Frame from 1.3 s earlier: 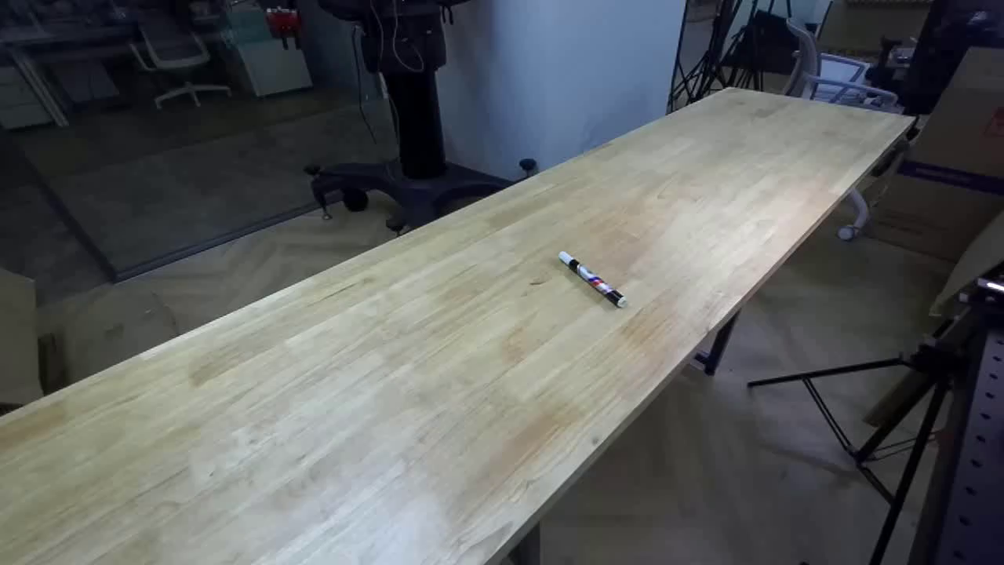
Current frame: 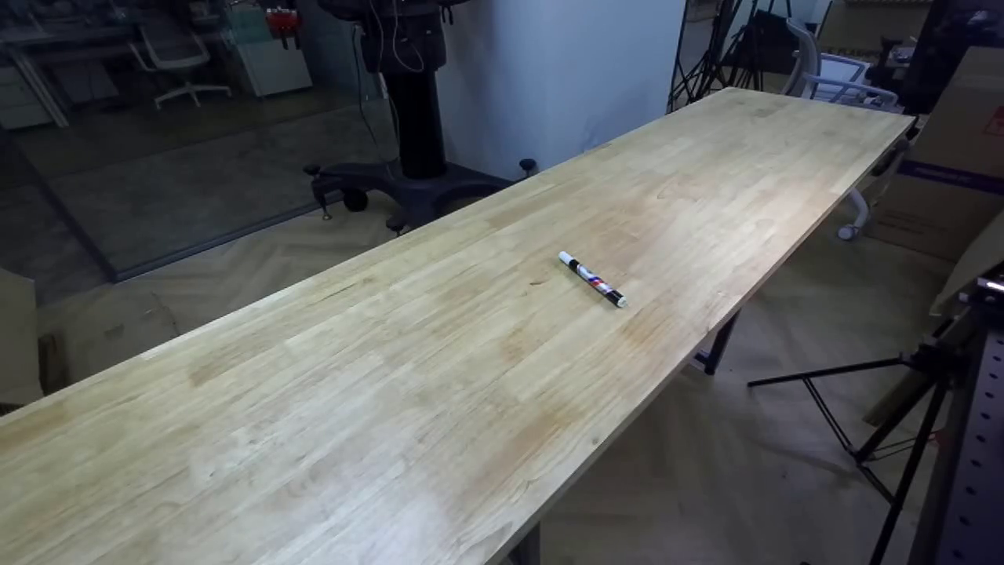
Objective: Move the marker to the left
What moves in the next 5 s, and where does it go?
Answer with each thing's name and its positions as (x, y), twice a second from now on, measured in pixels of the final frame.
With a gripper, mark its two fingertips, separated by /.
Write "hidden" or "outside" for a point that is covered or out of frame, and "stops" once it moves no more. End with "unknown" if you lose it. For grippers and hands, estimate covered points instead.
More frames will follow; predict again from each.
gripper: outside outside/(739, 15) (763, 20)/(721, 41) (703, 65)/(665, 75) (635, 139)/(599, 150) (632, 153)/(595, 169) (601, 205)/(563, 231) (603, 254)/(563, 282) (612, 258)/(572, 286) (630, 248)/(590, 272) (628, 249)/(590, 271)

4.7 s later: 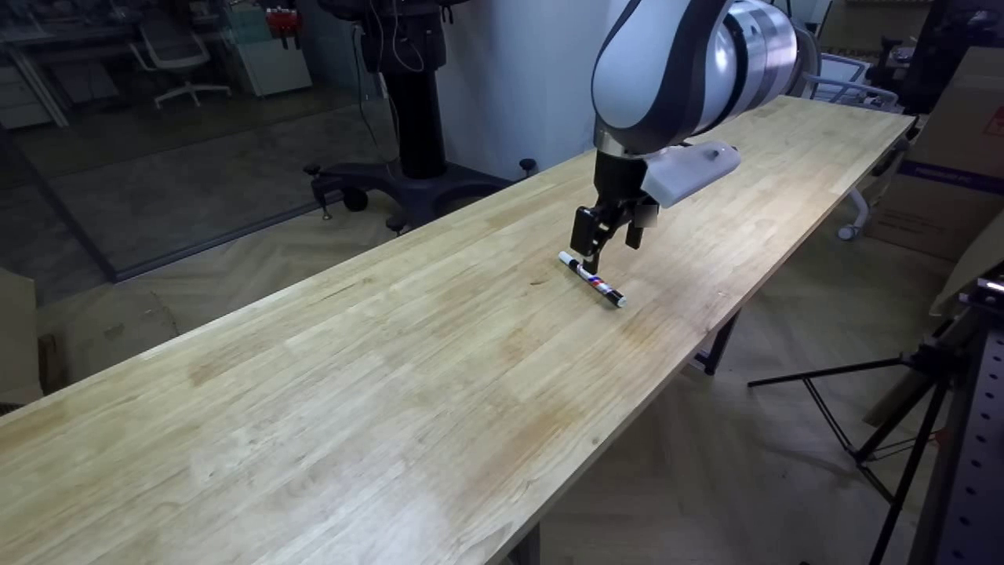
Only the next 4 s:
black and white marker: (591, 279) (591, 279) (591, 279) (584, 269) (577, 258) (559, 248) (511, 259) (484, 287) (472, 297)
gripper: (631, 246)/(592, 270) (626, 252)/(589, 274) (617, 266)/(591, 281) (604, 274)/(596, 279) (605, 273)/(598, 278) (558, 244)/(553, 250) (513, 254)/(506, 259) (482, 294)/(476, 299) (477, 286)/(459, 302)

